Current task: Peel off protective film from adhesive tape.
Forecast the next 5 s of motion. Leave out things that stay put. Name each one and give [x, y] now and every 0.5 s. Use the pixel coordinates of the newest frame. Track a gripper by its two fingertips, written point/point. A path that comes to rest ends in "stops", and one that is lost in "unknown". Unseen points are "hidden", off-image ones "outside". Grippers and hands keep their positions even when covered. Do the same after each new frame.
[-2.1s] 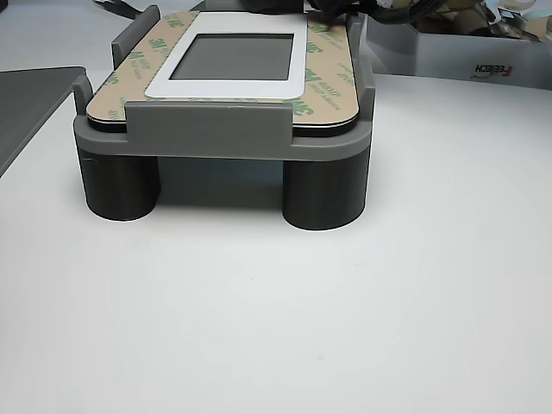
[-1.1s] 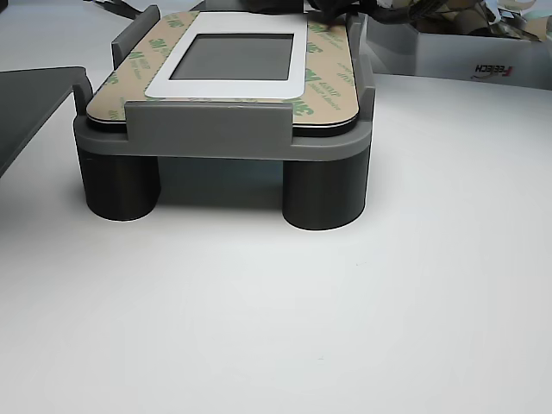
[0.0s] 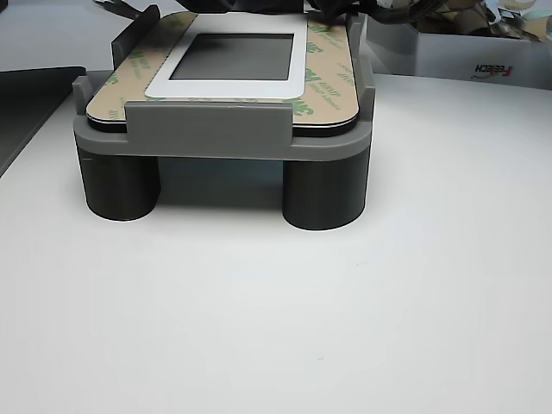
left gripper: [210, 12]/[226, 9] [202, 3]/[223, 3] [203, 9]/[223, 6] [204, 16]/[223, 12] [206, 23]/[223, 19] [204, 21]/[221, 17] [202, 16]/[219, 13] [199, 12]/[217, 9] [206, 19]/[223, 15] [208, 24]/[225, 19] [204, 24]/[221, 19]

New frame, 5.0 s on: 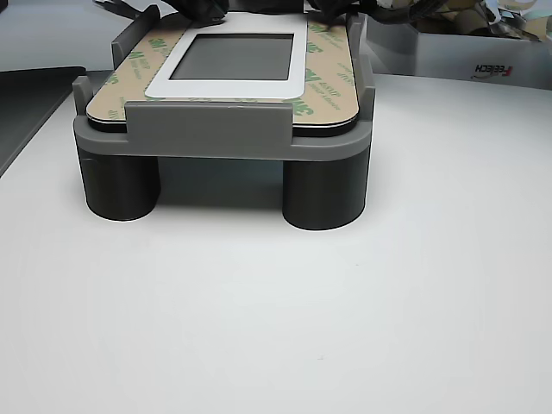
left gripper: [204, 24]/[221, 19] [201, 24]/[216, 18] [198, 23]/[213, 18] [195, 22]/[211, 16] [193, 20]/[209, 15] [191, 20]/[207, 15] [188, 22]/[204, 15] [187, 22]/[202, 17] [190, 24]/[205, 19] [191, 22]/[206, 17] [185, 14]/[201, 12]

